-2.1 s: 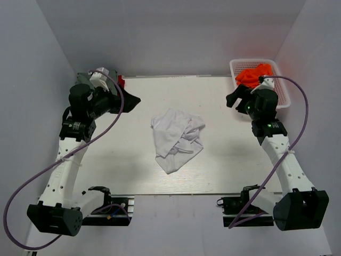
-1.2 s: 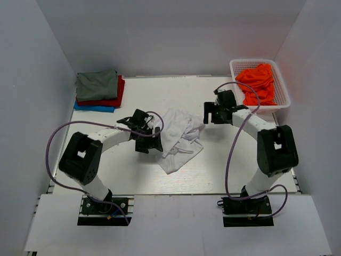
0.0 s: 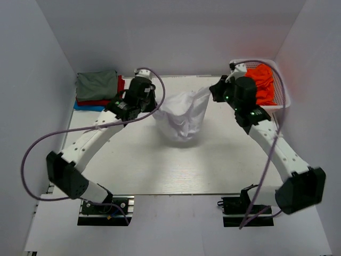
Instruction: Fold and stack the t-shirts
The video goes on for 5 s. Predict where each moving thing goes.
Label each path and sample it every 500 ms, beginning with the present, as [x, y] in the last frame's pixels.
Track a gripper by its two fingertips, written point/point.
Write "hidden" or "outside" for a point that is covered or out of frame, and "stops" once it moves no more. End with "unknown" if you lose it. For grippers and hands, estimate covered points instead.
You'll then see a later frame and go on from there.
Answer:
white t-shirt: [182, 114] [174, 101] [181, 116] [189, 116] [186, 113] [194, 119] [188, 138] [182, 150] [178, 138] [175, 130] [175, 130]
robot's left gripper: [156, 104]/[156, 104] [119, 86]/[119, 86] [129, 105]/[129, 105] [122, 105]/[122, 105] [110, 92]/[110, 92] [78, 84]/[78, 84] [79, 86]/[79, 86] [134, 93]/[134, 93] [136, 91]/[136, 91] [133, 89]/[147, 84] [139, 130]/[154, 125]
robot's right gripper: [210, 87]/[210, 87] [240, 75]/[240, 75] [246, 91]/[246, 91] [249, 94]/[249, 94] [252, 84]/[252, 84] [289, 87]/[289, 87] [292, 96]/[292, 96] [238, 90]/[238, 90] [222, 84]/[222, 84] [203, 83]/[218, 81] [196, 121]/[210, 120]

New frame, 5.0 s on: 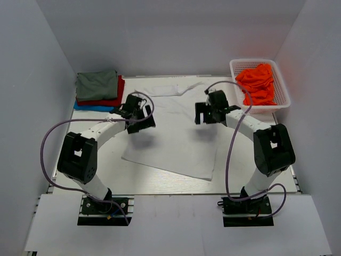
white t-shirt: [175, 130] [173, 132] [171, 132] [168, 132] [169, 137] [167, 142] [168, 142] [168, 141] [168, 139] [168, 136] [167, 135]
robot's left gripper: [139, 131]/[154, 125] [126, 140]/[141, 135] [125, 109]/[140, 104] [124, 123]/[140, 117] [122, 159]/[138, 152] [122, 138]/[138, 129] [129, 114]/[144, 106] [128, 119]/[142, 113] [123, 118]/[137, 111] [120, 114]/[134, 109] [124, 111]/[138, 108]
robot's right gripper: [196, 121]/[210, 120] [179, 153]/[192, 150] [169, 154]/[183, 148] [201, 168]/[217, 168] [205, 179]/[221, 185] [202, 145]/[219, 146] [187, 104]/[201, 99] [185, 109]/[197, 102] [197, 106]/[209, 103] [220, 93]/[227, 93] [192, 97]/[199, 95]

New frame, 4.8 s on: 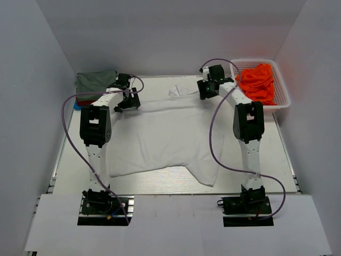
white t-shirt: [167, 135] [167, 135] [186, 133] [188, 132] [181, 141] [174, 150] [174, 150] [174, 150] [174, 150] [174, 149] [175, 147]
robot's left gripper: [123, 111]/[137, 108] [124, 109]/[139, 104] [125, 105]/[139, 100] [135, 107]/[149, 103] [136, 122]/[150, 117] [123, 139]/[138, 134] [126, 114]/[141, 107] [129, 124]/[144, 119] stops
robot's right gripper: [201, 98]/[208, 96] [194, 105]/[200, 104] [216, 106]/[225, 107] [205, 93]/[216, 92] [206, 125]/[218, 124] [191, 149]/[204, 147] [195, 96]/[204, 96] [194, 108]/[201, 108] [196, 109]/[201, 109] [204, 105]/[205, 105] [212, 96]/[212, 96]

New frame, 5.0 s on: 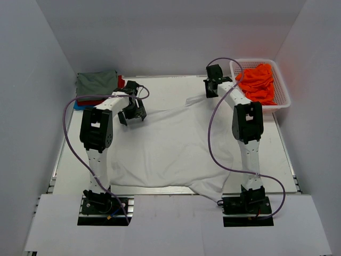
white t-shirt: [175, 147] [175, 145] [175, 144] [176, 134] [178, 117] [178, 117] [178, 117] [178, 117] [178, 117] [177, 126] [177, 124]
robot's left gripper: [127, 124]/[142, 120] [128, 121]/[143, 118] [125, 123]/[140, 117] [132, 107]/[146, 102] [133, 98]/[147, 93] [112, 149]/[125, 138] [121, 145]/[122, 143] [123, 143]/[123, 143] [124, 144]/[124, 144] [123, 159]/[123, 159] [121, 148]/[121, 148]
robot's right gripper: [212, 96]/[212, 96] [203, 89]/[217, 87] [198, 118]/[212, 118] [201, 103]/[215, 105] [199, 83]/[214, 83] [204, 141]/[221, 143] [210, 146]/[227, 149] [203, 160]/[218, 162] [207, 168]/[213, 169] [212, 178]/[212, 178] [209, 162]/[209, 162]

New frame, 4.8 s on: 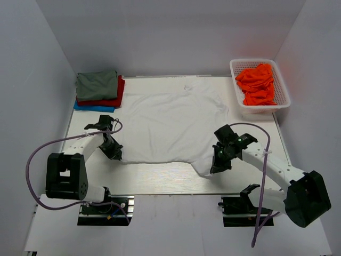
white t-shirt: [177, 127] [177, 121] [176, 116] [175, 115] [175, 114] [174, 124] [173, 135] [173, 142] stops
robot's left gripper: [120, 159]/[120, 159] [123, 135]/[123, 135] [126, 121]/[126, 121] [125, 118]/[125, 118] [119, 117]/[130, 106] [127, 129]/[139, 119] [124, 153]/[137, 143] [114, 134]/[128, 123] [110, 139]/[125, 129] [106, 137]/[122, 126] [112, 128]/[124, 119]
robot's right gripper: [211, 172]/[211, 172] [208, 136]/[208, 136] [211, 113]/[211, 113] [214, 111]/[214, 111] [208, 113]/[222, 118] [206, 128]/[219, 134] [215, 152]/[228, 160] [194, 148]/[208, 152] [182, 151]/[196, 154] [168, 126]/[181, 128] [190, 105]/[205, 107]

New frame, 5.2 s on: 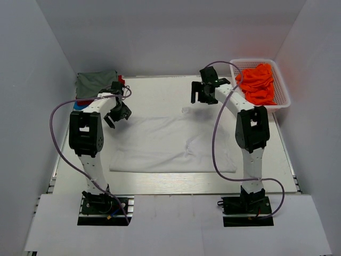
white t-shirt: [173, 142] [173, 142] [173, 142] [173, 142] [173, 143] [173, 145] [173, 152] [173, 153] [173, 153] [166, 150] [163, 142]
robot's left gripper: [114, 128]/[126, 119] [120, 123]/[122, 121] [115, 123]/[123, 117] [116, 117]/[120, 115] [120, 117]/[120, 117] [115, 121]/[115, 121] [112, 134]/[112, 134] [101, 142]/[113, 130] [119, 142]/[133, 132] [127, 163]/[143, 156] [151, 160]/[168, 156]
robot's right gripper: [193, 103]/[208, 103] [197, 96]/[210, 98] [196, 95]/[207, 96] [197, 96]/[206, 97] [205, 100]/[205, 100] [215, 105]/[215, 105] [223, 128]/[223, 128] [210, 161]/[225, 163] [202, 152]/[217, 156] [195, 133]/[209, 138] [174, 99]/[185, 96]

